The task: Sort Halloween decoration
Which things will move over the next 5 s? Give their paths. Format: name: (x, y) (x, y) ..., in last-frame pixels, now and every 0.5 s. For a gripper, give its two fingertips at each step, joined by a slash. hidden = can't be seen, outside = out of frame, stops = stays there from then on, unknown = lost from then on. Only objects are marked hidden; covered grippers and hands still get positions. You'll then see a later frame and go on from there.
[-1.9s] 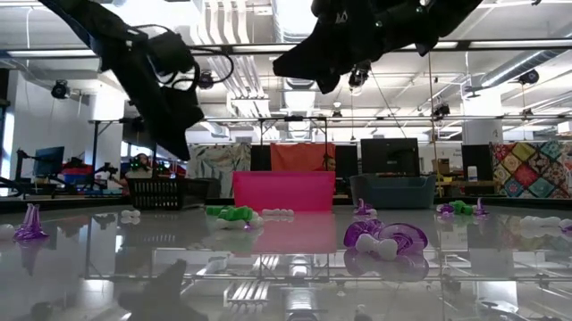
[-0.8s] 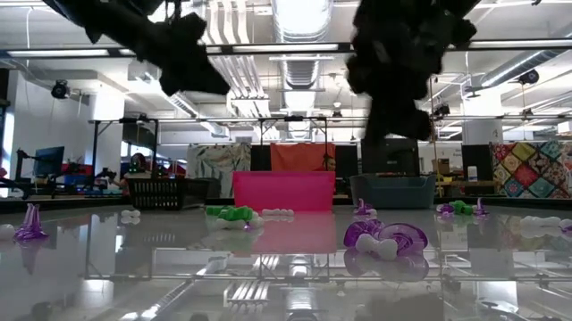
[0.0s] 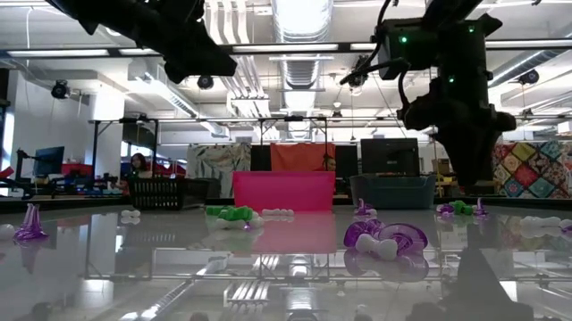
purple plastic ring: (480, 209) (480, 209) (482, 208) (463, 186) (416, 144) hidden hidden hidden hidden hidden hidden
robot's left gripper: (232, 72)/(234, 67) (232, 73)/(234, 68) (232, 72)/(234, 68) (232, 72)/(234, 68) (232, 73)/(234, 68) (233, 72)/(234, 67) (226, 83)/(229, 82) (226, 95)/(227, 94) (220, 106)/(220, 104) (216, 110)/(214, 107) (200, 143)/(197, 141)
robot's right gripper: (466, 186)/(470, 185) (480, 208)/(484, 206) (481, 210)/(482, 210) (489, 188)/(489, 188) (391, 130)/(391, 130) (304, 123)/(304, 123) (307, 167)/(307, 167) (310, 180)/(310, 180) (309, 172)/(314, 172) (321, 145)/(325, 147) (320, 106)/(322, 111)

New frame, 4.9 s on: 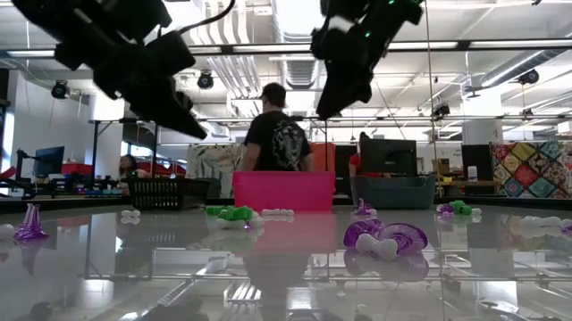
green plastic toy: (218, 210) (218, 210) (218, 210) (220, 210) (218, 209) (236, 144) (256, 102) (265, 97) (265, 99) (264, 104) (319, 142)
robot's left gripper: (202, 137)/(199, 135) (207, 163)/(203, 162) (214, 199)/(211, 202) (215, 211)/(213, 215) (213, 213)/(212, 214) (233, 143)/(233, 143) (251, 92)/(251, 91) (257, 103)/(258, 102) (259, 98)/(259, 98) (258, 102)/(259, 99) (248, 126)/(249, 121)
robot's right gripper: (320, 113)/(323, 118) (314, 94)/(316, 101) (315, 97)/(318, 103) (315, 96)/(317, 103) (315, 96)/(317, 103) (304, 90)/(305, 96) (266, 86)/(269, 90) (262, 89)/(265, 93) (265, 94)/(266, 96) (266, 96)/(266, 96) (323, 144)/(324, 144)

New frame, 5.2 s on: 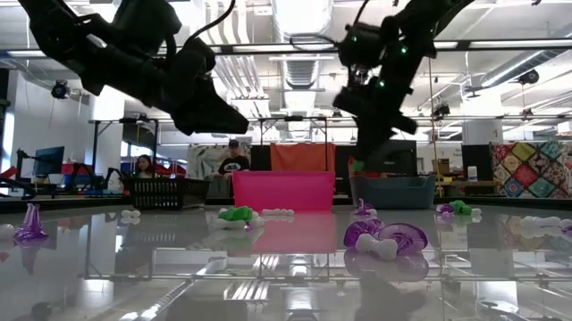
white toy bone: (130, 214) (130, 214) (130, 214) (130, 214) (136, 205) (165, 158) (189, 121) hidden hidden hidden hidden
robot's left gripper: (244, 129)/(246, 124) (229, 140)/(229, 137) (153, 180)/(144, 179) (144, 191)/(134, 191) (129, 221)/(121, 224) (141, 192)/(141, 192) (189, 123)/(189, 123) (175, 166)/(175, 166) (174, 173)/(175, 174) (176, 163)/(178, 164) (215, 86)/(216, 82)
robot's right gripper: (360, 159)/(360, 159) (370, 165)/(378, 165) (369, 165)/(380, 165) (368, 165)/(379, 165) (367, 165)/(378, 165) (367, 165)/(378, 165) (366, 165)/(376, 165) (365, 164)/(374, 165) (347, 144)/(355, 145) (333, 120)/(340, 124) (357, 80)/(352, 89)

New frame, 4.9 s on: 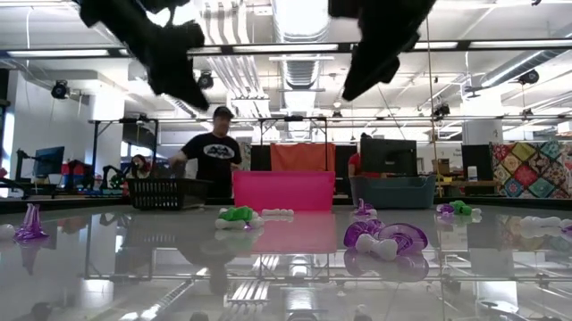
purple plastic ring: (373, 230) (373, 230) (373, 230) (373, 230) (373, 230) (370, 230) (358, 230) (340, 208) (321, 171) (308, 141) hidden
robot's left gripper: (207, 106)/(208, 104) (226, 35)/(225, 27) (234, 12)/(230, 1) (243, 13)/(239, 0) (245, 9)/outside (245, 9)/outside (245, 9)/outside (244, 9)/outside (237, 2)/outside (228, 45)/(229, 42) (226, 91)/(225, 90)
robot's right gripper: (349, 90)/(347, 99) (367, 49)/(355, 64) (394, 61)/(377, 81) (390, 197)/(374, 197) (371, 223)/(358, 217) (368, 225)/(355, 220) (355, 238)/(348, 234) (338, 210)/(338, 210) (290, 116)/(290, 116) (304, 143)/(304, 143) (293, 150)/(294, 151)

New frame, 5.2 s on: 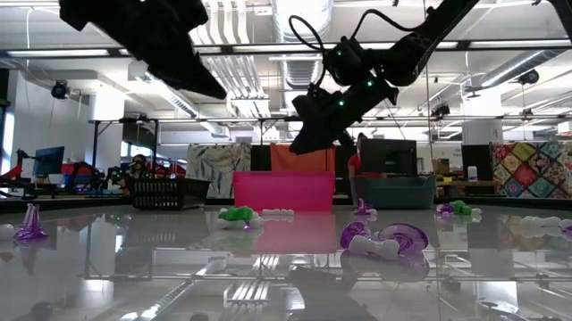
robot's left gripper: (222, 97)/(221, 94) (216, 140)/(215, 137) (225, 191)/(225, 193) (226, 211)/(226, 215) (222, 209)/(222, 209) (200, 130)/(200, 130) (176, 155)/(176, 155) (172, 165)/(174, 165) (192, 142)/(194, 141) (218, 111)/(219, 110) (219, 100)/(220, 99)
robot's right gripper: (292, 148)/(296, 150) (289, 119)/(294, 124) (289, 104)/(293, 108) (289, 104)/(293, 108) (291, 106)/(295, 110) (292, 106)/(295, 109) (291, 105)/(295, 108) (291, 103)/(294, 108) (326, 127)/(329, 133) (437, 166)/(441, 168) (460, 170)/(464, 170)

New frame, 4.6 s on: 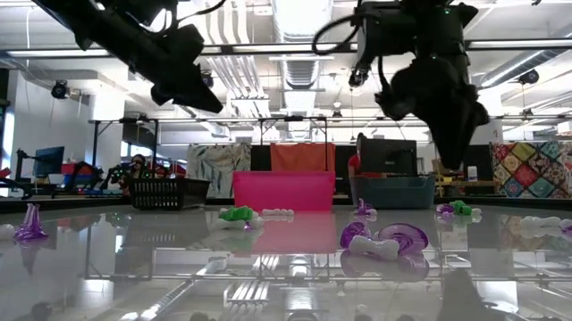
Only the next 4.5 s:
white toy bone: (474, 211) (474, 211) (474, 211) (475, 211) (476, 211) (476, 211) (476, 211) (500, 210) (537, 208) (541, 208)
robot's left gripper: (219, 109)/(220, 108) (218, 99)/(219, 97) stops
robot's right gripper: (451, 167)/(455, 169) (455, 171)/(460, 170) (458, 189)/(463, 187) (455, 205)/(460, 204) (453, 206)/(455, 206) (440, 191)/(440, 191) (442, 181)/(443, 181) (455, 214)/(462, 211) (453, 211)/(455, 211) (427, 172)/(427, 172)

